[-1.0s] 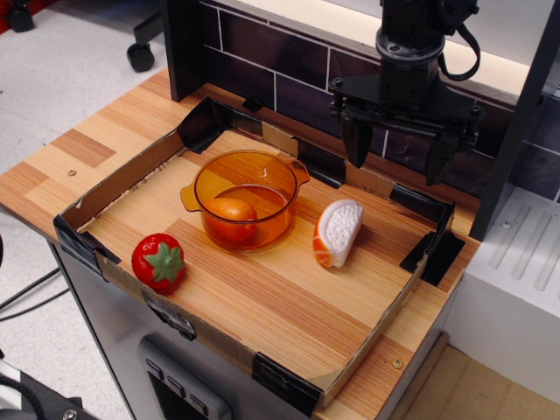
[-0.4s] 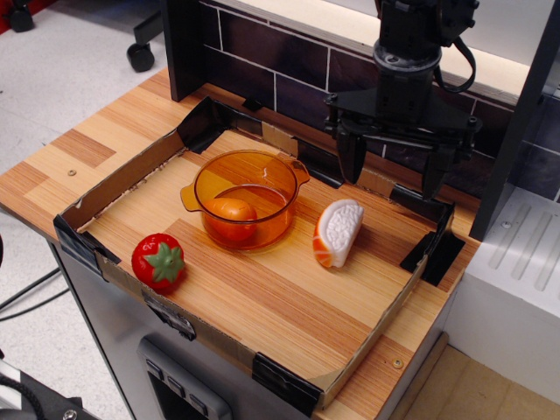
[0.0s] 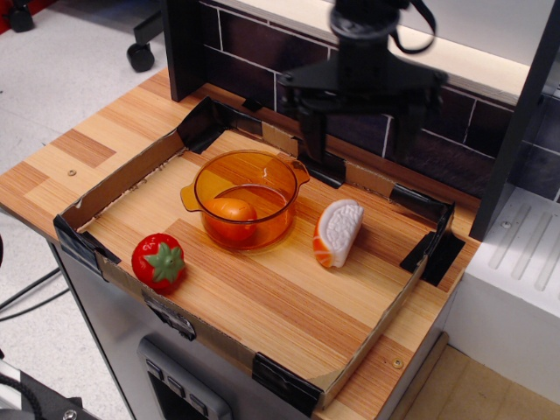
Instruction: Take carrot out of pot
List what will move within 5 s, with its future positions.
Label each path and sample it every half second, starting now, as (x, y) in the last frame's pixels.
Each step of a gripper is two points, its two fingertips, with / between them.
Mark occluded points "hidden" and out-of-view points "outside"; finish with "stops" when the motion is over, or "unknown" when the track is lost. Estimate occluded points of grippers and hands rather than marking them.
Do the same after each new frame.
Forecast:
orange toy carrot: (230, 219) (230, 219) (230, 219) (230, 219) (230, 219) (232, 215) (243, 198) (245, 175) (248, 143) (305, 173) (335, 251)
black robot gripper: (315, 157)/(400, 160) (264, 160)/(337, 127) (226, 170)/(281, 128) (223, 189)/(269, 150) (227, 207)/(269, 170) (228, 218)/(265, 180) (228, 223)/(267, 186) (235, 203)/(266, 172) (238, 172)/(269, 140) (289, 207)/(332, 174) (317, 282)/(362, 252)

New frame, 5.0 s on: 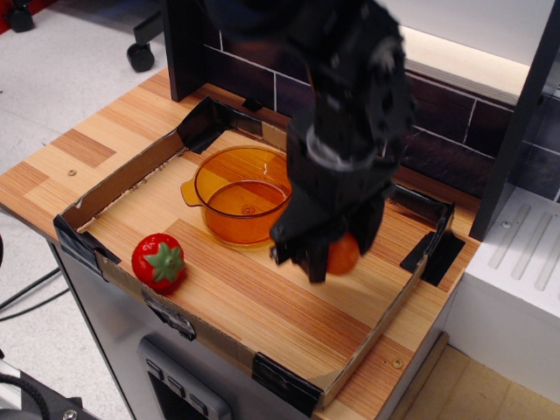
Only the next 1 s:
orange toy carrot: (335, 251) (333, 304) (326, 313)
black robot gripper: (317, 282)/(362, 252) (312, 333)/(362, 306) (303, 347)/(367, 313)

